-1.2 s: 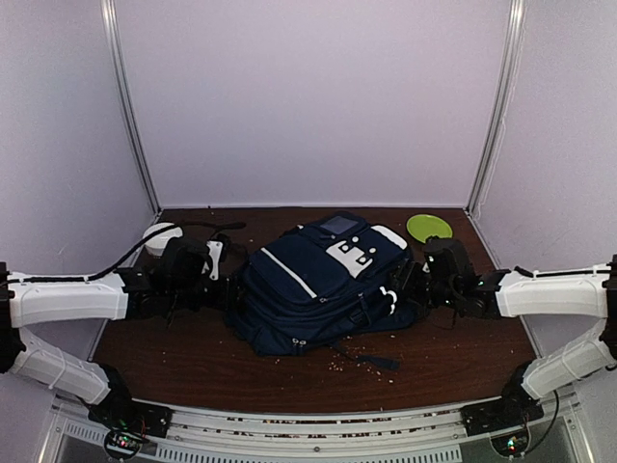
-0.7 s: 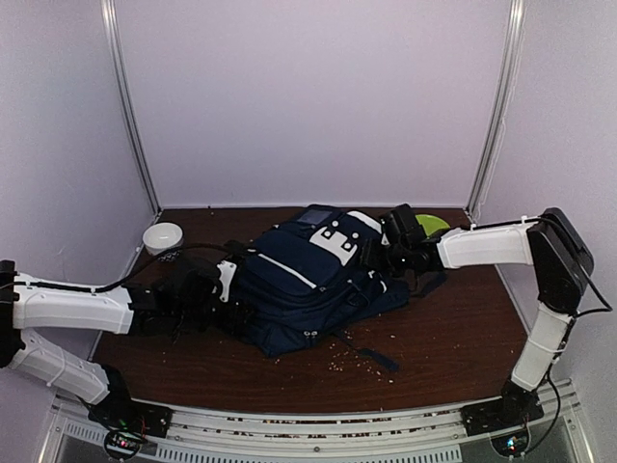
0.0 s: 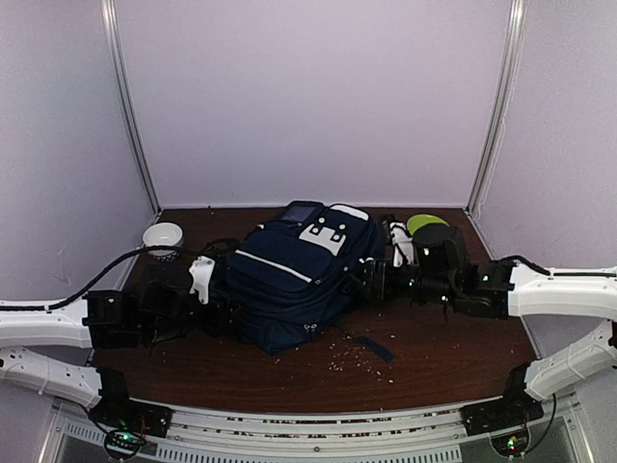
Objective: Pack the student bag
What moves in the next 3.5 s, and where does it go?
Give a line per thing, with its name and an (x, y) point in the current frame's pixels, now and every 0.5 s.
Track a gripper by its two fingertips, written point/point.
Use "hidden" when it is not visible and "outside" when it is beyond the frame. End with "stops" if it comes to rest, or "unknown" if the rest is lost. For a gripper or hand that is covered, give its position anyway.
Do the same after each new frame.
robot's left gripper: (224, 295)/(248, 305) (226, 303)/(251, 312) (226, 304)/(251, 312) (225, 304)/(250, 313) (199, 279)/(227, 281) (146, 203)/(176, 191) (124, 228)/(158, 228) (122, 230)/(157, 226)
robot's right gripper: (348, 273)/(368, 271) (312, 339)/(335, 331) (304, 336)/(330, 329) (314, 339)/(339, 332) (374, 286)/(411, 282) (451, 201)/(483, 218) (484, 223)/(516, 234) (498, 219)/(525, 239)

